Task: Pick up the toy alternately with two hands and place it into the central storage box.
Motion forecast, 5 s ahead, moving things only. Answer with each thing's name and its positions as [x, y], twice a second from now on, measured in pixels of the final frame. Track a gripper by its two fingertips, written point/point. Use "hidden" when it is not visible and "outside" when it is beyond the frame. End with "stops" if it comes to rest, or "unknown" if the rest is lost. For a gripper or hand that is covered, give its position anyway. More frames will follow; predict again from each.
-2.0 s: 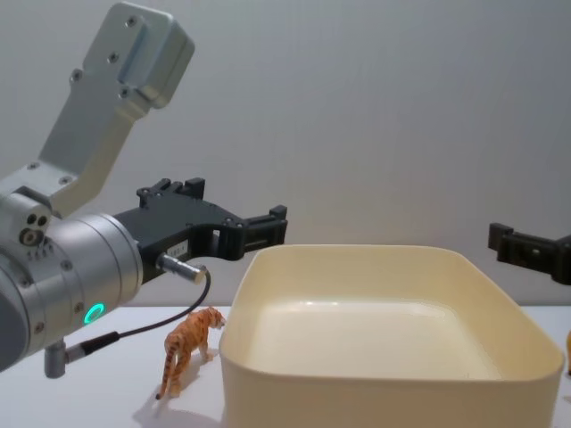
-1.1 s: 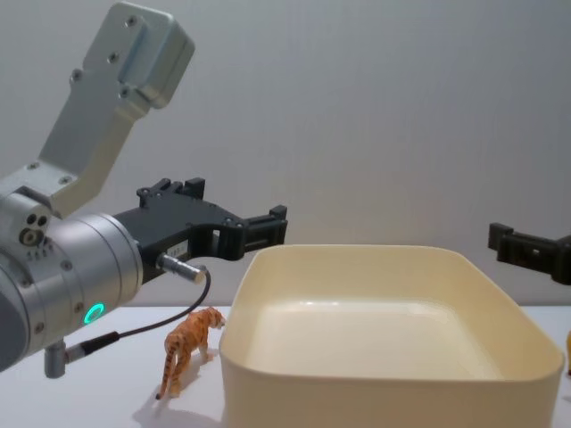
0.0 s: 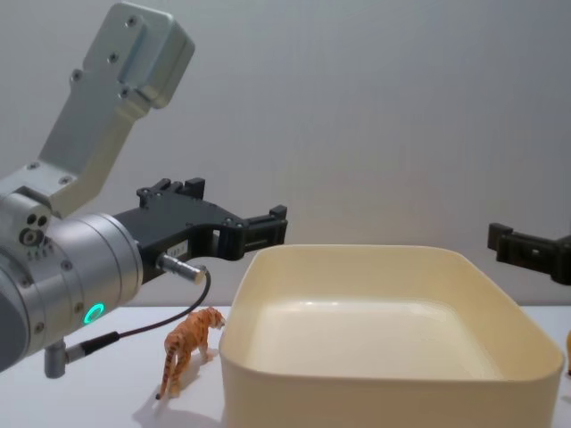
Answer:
yellow toy cow: [569, 350] [569, 350] [569, 350] [569, 350] [569, 350] [569, 347] [568, 342] [566, 337] [561, 287] [547, 196] [446, 260]
right gripper: [493, 238]/[569, 219] outside outside outside outside [565, 371]/[569, 357] [564, 366]/[569, 352] [563, 357]/[569, 345] [556, 303]/[567, 293] [532, 208]/[560, 200] [433, 188]/[473, 183]

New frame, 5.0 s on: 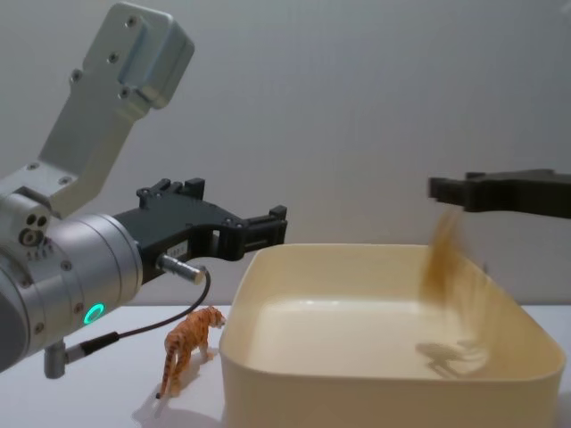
yellow toy cow: [446, 260] [382, 315] stops
right gripper: [433, 188]/[473, 183] [393, 187]/[454, 180] [478, 172]/[548, 163] [564, 192]/[569, 185] outside outside outside outside outside outside outside

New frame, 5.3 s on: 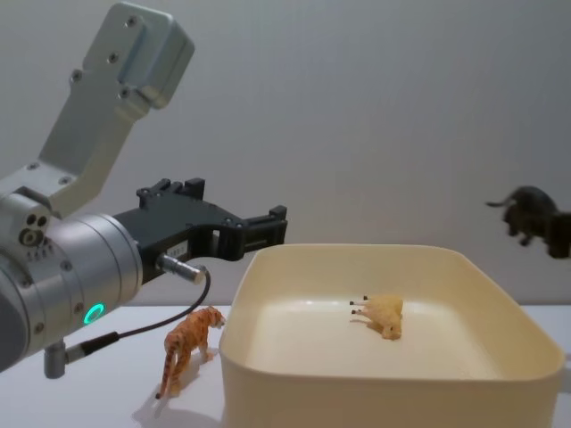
orange striped toy tiger: [190, 343] [190, 343] [190, 343] [190, 343] [190, 343] [190, 343] [190, 343] [190, 343] [190, 343] [183, 341] [176, 324]
black toy buffalo: [536, 218] [462, 293] [396, 354] [368, 356] stops
left gripper: [280, 223]/[197, 192] [280, 223]/[197, 192] [280, 223]/[197, 192] [276, 227]/[193, 196] [254, 247]/[171, 217] [229, 273]/[150, 245] [201, 311]/[129, 285] [194, 331]/[129, 308] [201, 340]/[143, 319] [197, 340]/[160, 326] [187, 322]/[162, 313]
right gripper: [545, 232]/[561, 223] [459, 222]/[492, 215] [397, 211]/[445, 206] [430, 194]/[485, 191] [464, 180]/[521, 178] [485, 171]/[544, 170] [489, 169]/[549, 168] stops

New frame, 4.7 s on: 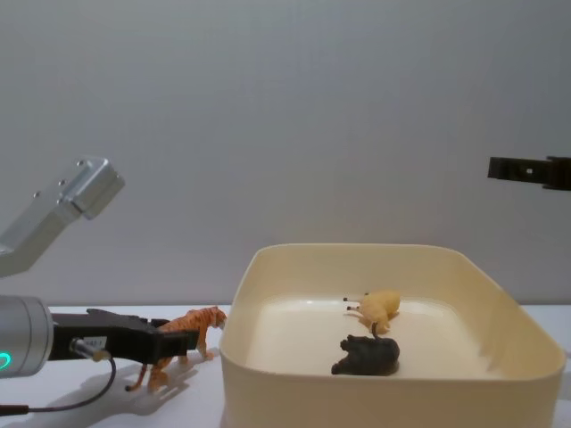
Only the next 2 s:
orange striped toy tiger: [180, 340] [173, 313] [186, 245] [248, 230] [311, 214]
left gripper: [194, 339]/[168, 328] [183, 311]/[158, 302] [197, 244]/[171, 235] [260, 229]/[235, 218] [322, 214]/[298, 201]

